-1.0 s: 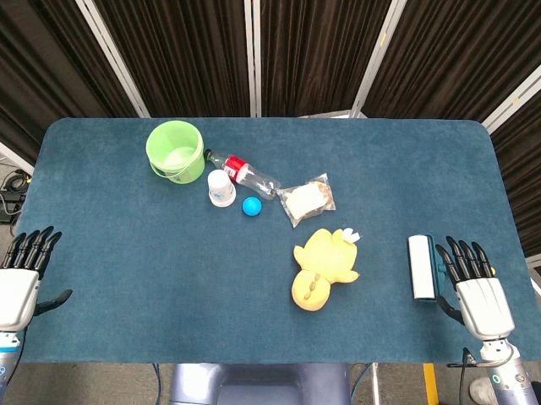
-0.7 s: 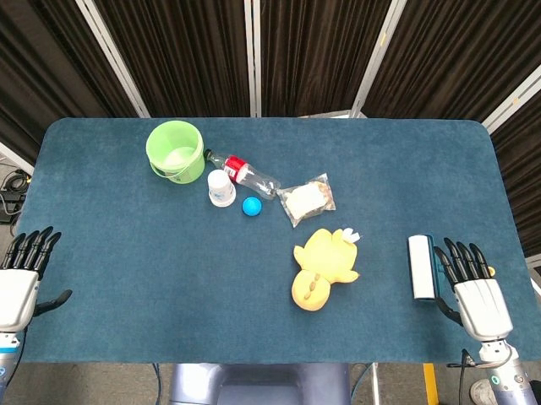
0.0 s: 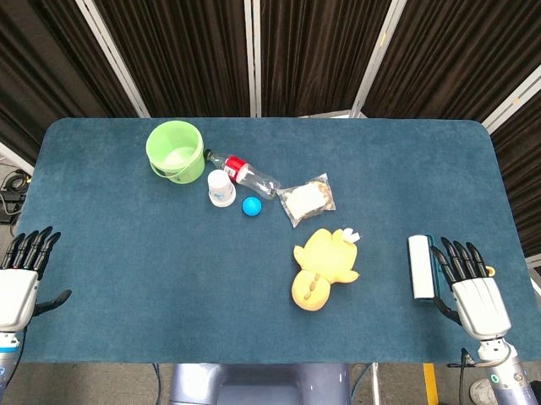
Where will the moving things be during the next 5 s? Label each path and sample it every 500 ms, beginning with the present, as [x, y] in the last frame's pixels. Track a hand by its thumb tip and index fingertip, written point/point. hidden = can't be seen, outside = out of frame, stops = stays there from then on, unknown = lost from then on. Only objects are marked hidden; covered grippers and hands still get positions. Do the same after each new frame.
left robot hand: [71, 291]/[60, 233] [69, 287]/[57, 229] [66, 282]/[53, 224] [63, 280]/[50, 223] [62, 279]/[47, 221] [61, 278]/[46, 220] [61, 279]/[47, 221] [64, 280]/[51, 223] stops
right robot hand: [434, 298]/[431, 246] [429, 275]/[415, 239] [381, 268]/[353, 241] [343, 285]/[311, 260] [321, 295]/[288, 272] [319, 287]/[288, 266] [328, 272]/[300, 250] [334, 279]/[305, 255] [336, 291]/[306, 269] [331, 305]/[301, 283] [330, 294]/[300, 270]

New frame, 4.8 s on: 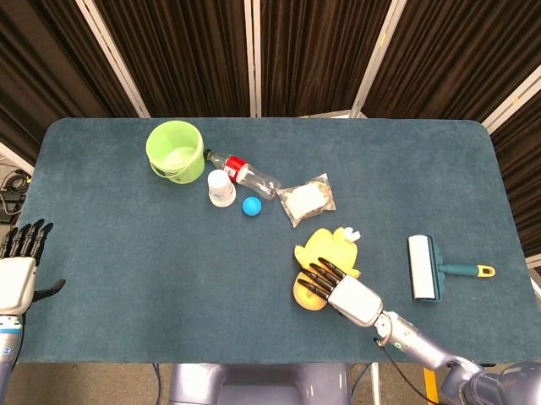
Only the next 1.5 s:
right robot hand: [328, 303]/[298, 280] [332, 279]/[304, 255] [332, 286]/[303, 261] [334, 300]/[303, 274]

